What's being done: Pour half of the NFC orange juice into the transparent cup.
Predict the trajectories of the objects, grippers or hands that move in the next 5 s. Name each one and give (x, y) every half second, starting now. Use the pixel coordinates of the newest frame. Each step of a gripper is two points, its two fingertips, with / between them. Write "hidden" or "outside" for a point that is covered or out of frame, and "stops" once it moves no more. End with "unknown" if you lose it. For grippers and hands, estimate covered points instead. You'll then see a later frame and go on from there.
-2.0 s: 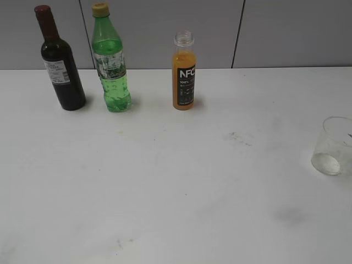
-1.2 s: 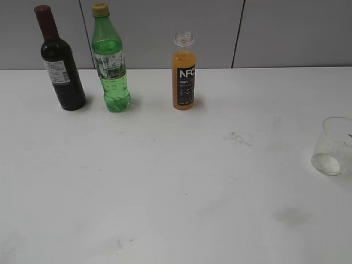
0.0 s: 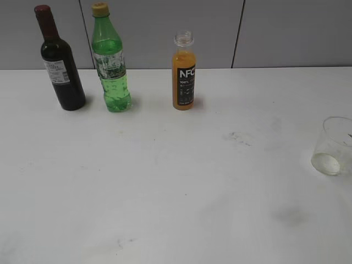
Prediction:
transparent cup: (334, 146) (334, 146) (334, 146) (334, 146) (334, 146) (334, 145) (333, 143) (331, 140) (327, 139) (286, 120) (216, 115)
robot's right gripper: outside (338, 157)/outside (319, 162)/outside (317, 183)/outside (316, 178)/(351, 176) (319, 166)/outside (320, 141)/outside (316, 148)/(349, 148) (312, 149)/(340, 148) (278, 134)/(300, 122) (204, 125)/(217, 104)

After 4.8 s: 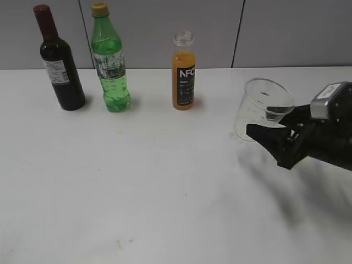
transparent cup: (263, 110) (165, 121) (157, 132) (154, 139) (158, 135) stops
robot's right gripper: (246, 130)/(261, 113) (158, 142)/(169, 118) (147, 154)/(157, 133) (150, 160)/(161, 138) (167, 152)/(179, 127) (195, 119)/(211, 97) (292, 19)/outside outside outside outside outside

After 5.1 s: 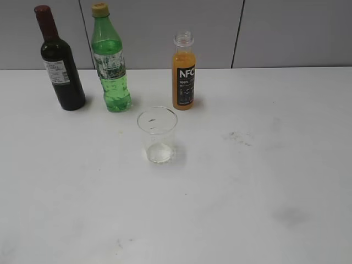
robot's left gripper: outside outside outside outside (20, 44)/(44, 59) (124, 25)/(143, 47) (173, 51)/(189, 69) (179, 59)/(194, 75) (180, 67)/(194, 83) (183, 66)/(198, 80) (184, 70)/(199, 83)

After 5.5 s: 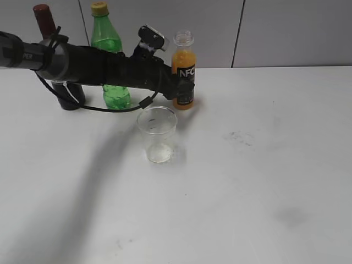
NFC orange juice bottle: (184, 73) (184, 73) (184, 73) (182, 39) (148, 42) (115, 45) (81, 47) (74, 51) (70, 53) (75, 54) (78, 58)
robot's left gripper: (186, 74)/(200, 87) (187, 75)/(199, 85) (187, 74)/(199, 85) (189, 37)/(202, 47) (176, 44)/(190, 55) (128, 7)/(145, 19) (80, 44)/(101, 59) (60, 50)/(81, 67) (71, 52)/(92, 67) (75, 50)/(95, 69) (78, 50)/(98, 68)

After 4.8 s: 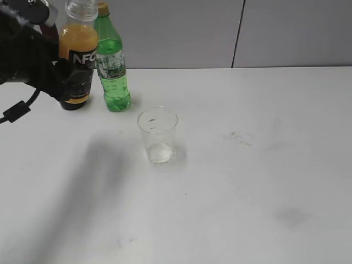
NFC orange juice bottle: (78, 55) (78, 62) (76, 53) (81, 59) (89, 81) (87, 93) (93, 97) (99, 96) (101, 96) (99, 94) (98, 92)
robot's left gripper: (76, 49)/(95, 69) (74, 67)/(95, 81) (67, 59)/(91, 69) (71, 54)/(94, 68) (76, 88)/(94, 106) (73, 95)/(88, 116) (87, 88)/(98, 111) (89, 87)/(97, 112) (91, 94)/(97, 120) (90, 92)/(95, 118) (88, 85)/(91, 112)

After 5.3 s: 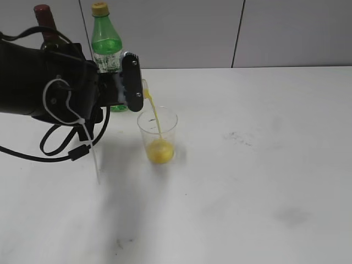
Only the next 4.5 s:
NFC orange juice bottle: (97, 91) (97, 89) (98, 87) (98, 85) (97, 83) (97, 81) (97, 81) (100, 84) (104, 88) (103, 63)
robot's left gripper: (87, 82)/(90, 109) (88, 77)/(90, 104) (88, 75)/(90, 102) (88, 74)/(89, 101) (87, 69)/(88, 96) (87, 66)/(87, 93) (85, 64)/(85, 92) (90, 69)/(91, 96) (91, 77)/(97, 103) (100, 65)/(120, 85)

